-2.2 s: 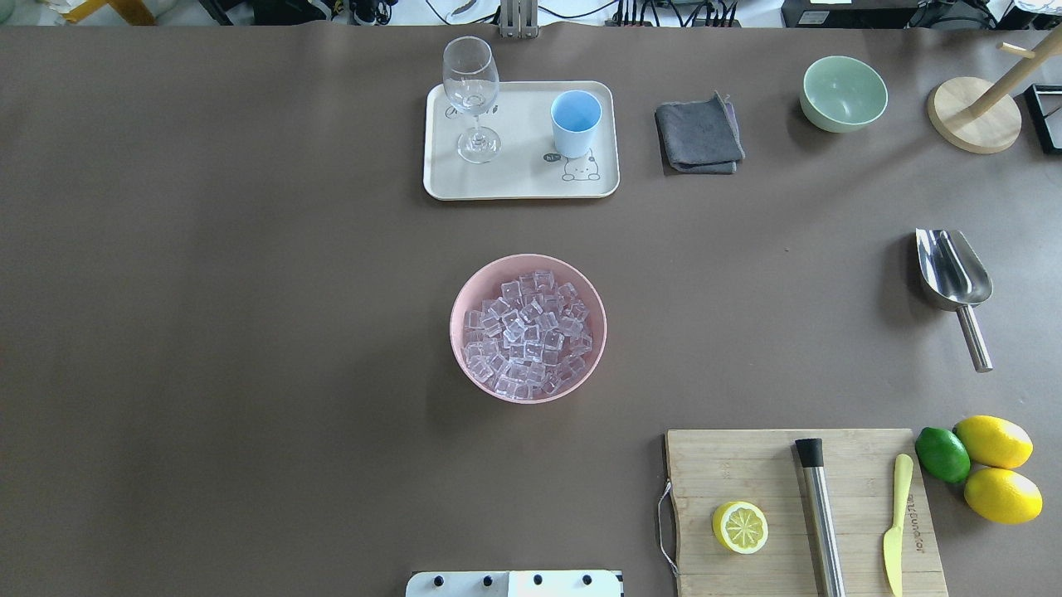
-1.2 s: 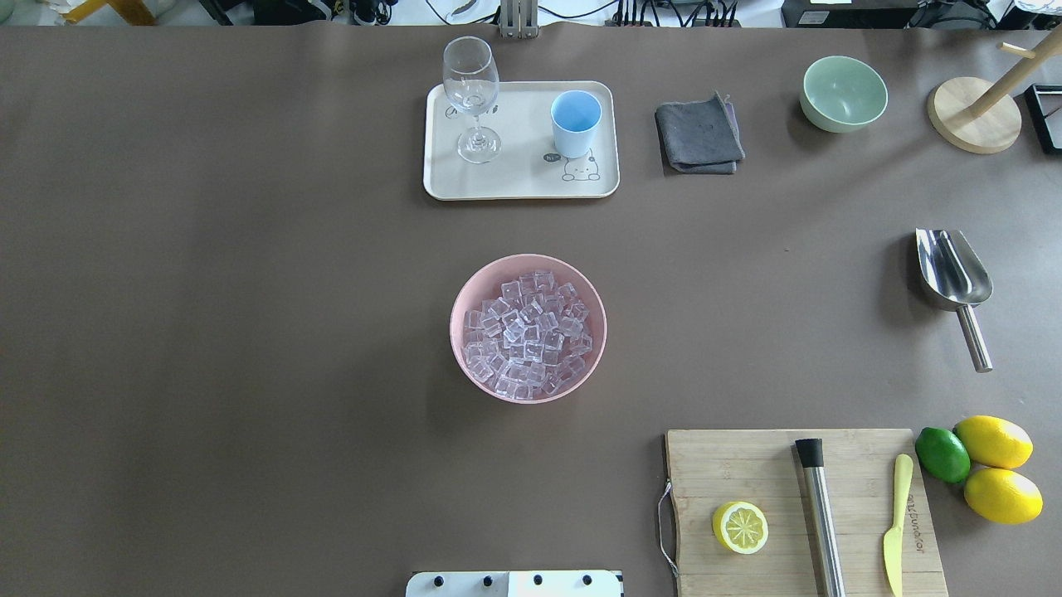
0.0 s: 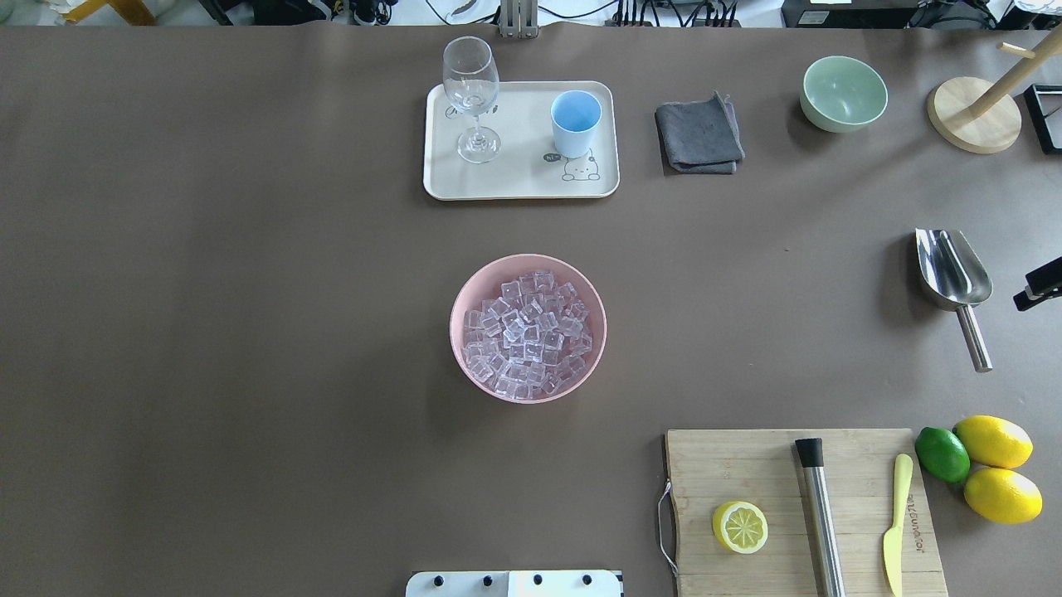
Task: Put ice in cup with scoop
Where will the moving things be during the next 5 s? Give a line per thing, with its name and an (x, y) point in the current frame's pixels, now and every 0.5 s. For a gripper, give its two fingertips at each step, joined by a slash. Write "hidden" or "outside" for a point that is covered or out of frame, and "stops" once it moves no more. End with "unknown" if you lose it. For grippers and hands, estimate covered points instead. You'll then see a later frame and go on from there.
metal scoop: (957, 285) (957, 285) (957, 285) (957, 285) (956, 285) (965, 270) (974, 217) (961, 173) (951, 177) (957, 183) (970, 180)
robot's right gripper: (1020, 306)/outside (972, 319)/(1031, 324) (950, 336)/(1009, 339) (937, 348)/(995, 351) (947, 357)/(973, 358) (960, 359)/(974, 360) (964, 309)/(979, 311) (956, 269)/(971, 267) (981, 269)/(992, 261) (1033, 272)/(1040, 259) outside

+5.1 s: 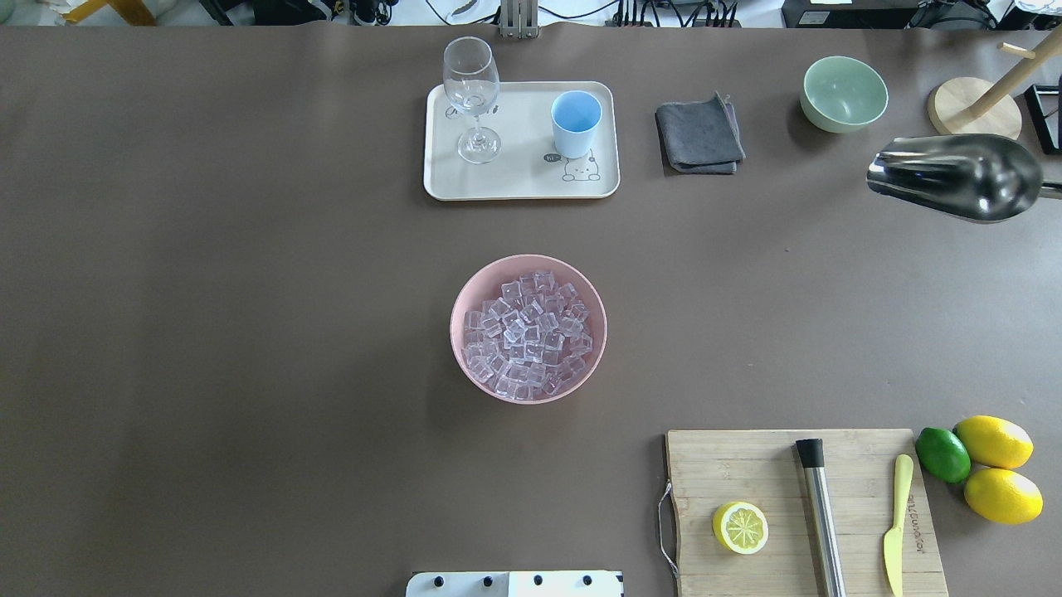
metal scoop: (974, 179) (928, 177) (886, 227) (880, 235) (879, 237) (878, 239) (878, 239) (880, 239) (881, 239) (890, 242) (905, 248)
robot's left gripper: outside outside outside outside outside outside outside outside outside outside/(1, 229) (45, 192)/(80, 226)
robot's right gripper: outside (1053, 190)/(1048, 172) (1005, 230)/(997, 213) (997, 239)/(990, 221) (998, 241)/(991, 223) (998, 242)/(991, 224) (999, 242)/(991, 225) (1000, 243)/(992, 225) (1001, 242)/(994, 224) (1006, 244)/(999, 226) (1032, 253)/(1025, 234)

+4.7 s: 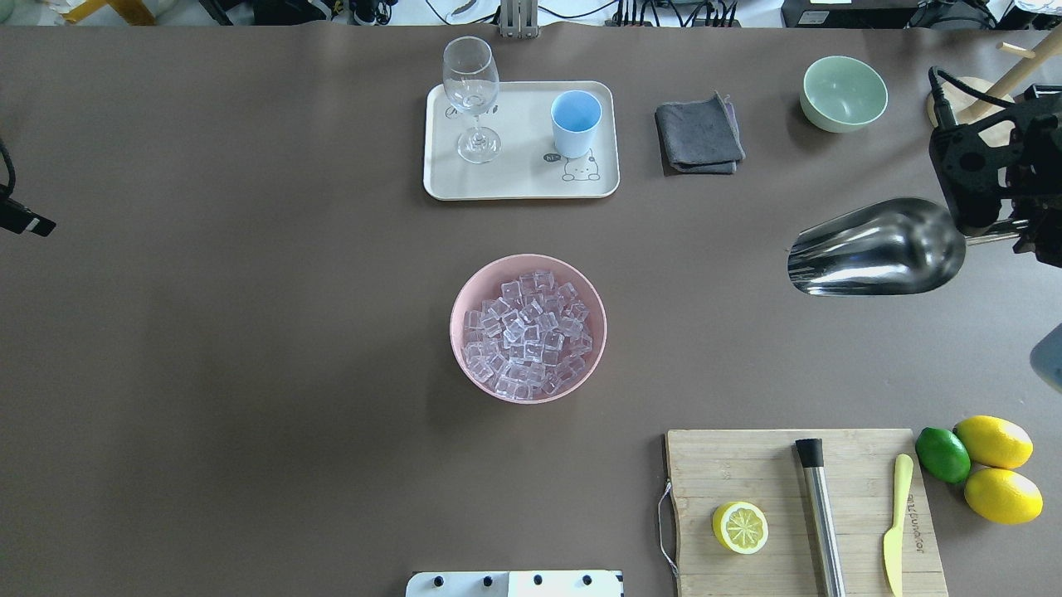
metal scoop: (898, 245) (912, 250) (899, 249) (839, 233) (795, 206) (755, 176) (746, 207) (738, 237) (726, 266) (684, 269) (662, 274)
robot's left gripper: (20, 196)/(57, 228) (76, 203)/(108, 240) (221, 254)/(242, 300) (300, 283)/(317, 335) (340, 289)/(355, 342) (358, 288)/(372, 342) (377, 305)/(390, 360) (391, 323)/(401, 380) (415, 330)/(429, 388) (434, 330)/(450, 388) (441, 333)/(457, 391)
robot's right gripper: (1022, 249)/(1014, 231) (1037, 257)/(1029, 238) (1029, 263)/(1022, 245) (964, 260)/(960, 243) (883, 208)/(880, 192) (880, 196)/(877, 180) (843, 204)/(840, 188) (793, 270)/(789, 254) (812, 275)/(807, 258) (775, 271)/(771, 255) (757, 272)/(754, 256)

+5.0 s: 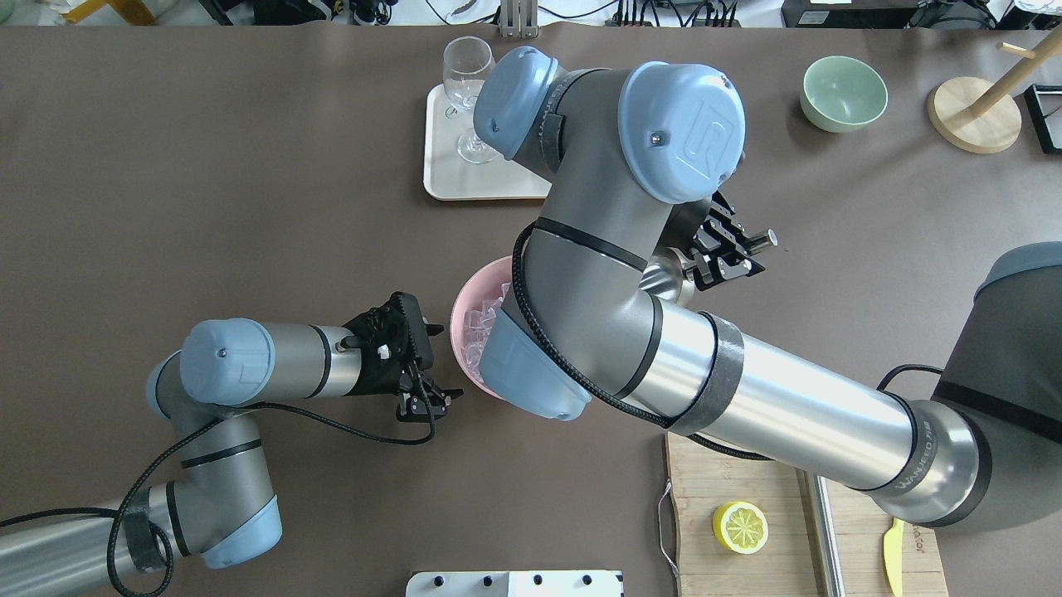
metal scoop: (662, 274) (638, 270) (621, 267) (615, 280) (611, 295) (607, 310) (604, 314) (591, 317) (586, 318) (579, 313) (573, 304)
small cluster of clear ice cubes: hidden hidden hidden hidden hidden hidden (523, 317) (514, 316) (515, 313) (513, 306) (509, 298)
robot's right gripper: (757, 272)/(753, 256) (730, 265)/(727, 250) (713, 262)/(711, 247) (698, 274)/(695, 260) (686, 293)/(685, 278) (695, 312)/(694, 297) (697, 324)/(696, 309) (664, 324)/(664, 309) stops

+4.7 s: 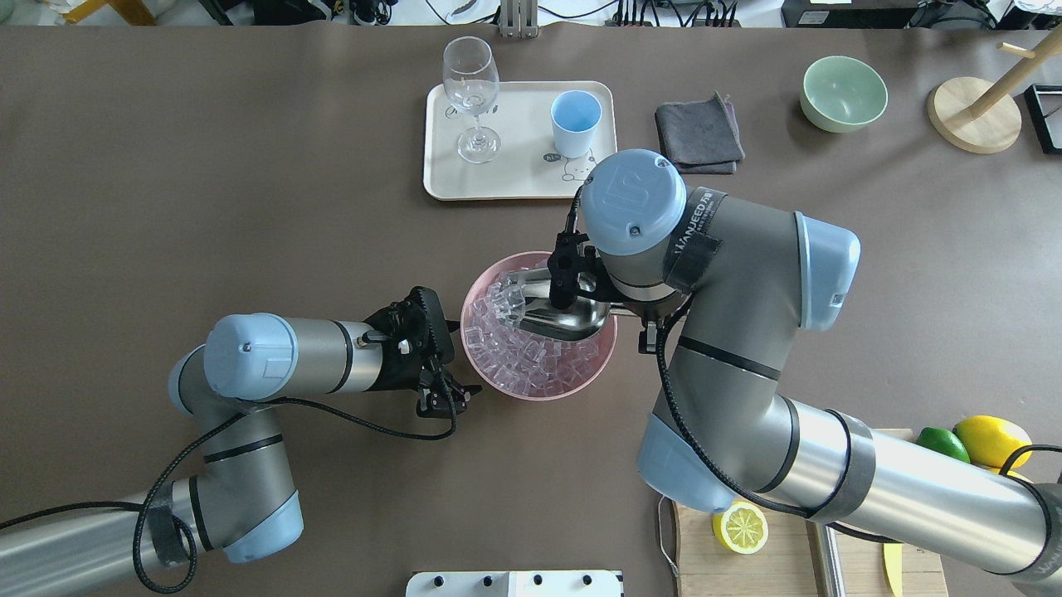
metal scoop: (573, 308) (573, 301) (570, 264) (598, 206) (633, 179) (641, 167) (632, 142) (623, 123) (618, 108) (607, 118) (605, 123)
small cluster of clear ice cubes: (508, 302) (509, 294) (549, 267) (607, 225) (638, 201) (644, 182) hidden hidden (581, 91) hidden hidden
robot's left gripper: (459, 330)/(476, 387) (457, 330)/(475, 388) (457, 330)/(474, 388) (451, 326)/(469, 383) (406, 283)/(425, 339) (315, 238)/(338, 288) (207, 190)/(242, 229) (37, 162)/(83, 177) outside outside outside
robot's right gripper: (660, 327)/(661, 312) (659, 328)/(661, 313) (644, 309)/(648, 294) (665, 264)/(671, 250) (692, 261)/(702, 250) (704, 256)/(717, 248) (652, 204)/(666, 198) (663, 176)/(677, 170) (676, 145)/(690, 139) (651, 166)/(665, 160) (650, 176)/(663, 169)

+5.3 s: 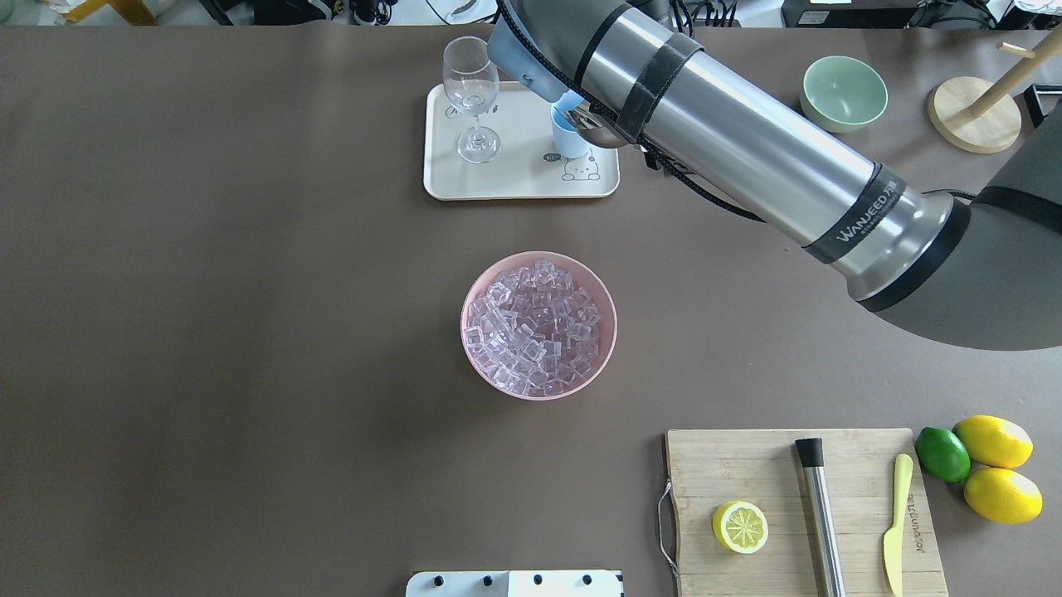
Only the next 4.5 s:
metal scoop: (606, 123) (703, 137) (817, 170) (886, 211) (922, 241) (928, 262) (931, 274) stops
robot's right gripper: (657, 170)/(671, 163) (753, 207)/(768, 201) (853, 262)/(868, 257) (893, 298)/(908, 296) (922, 324)/(936, 323) (929, 342)/(942, 342) (929, 348)/(944, 348) (912, 338)/(952, 337) (921, 289)/(980, 288) outside

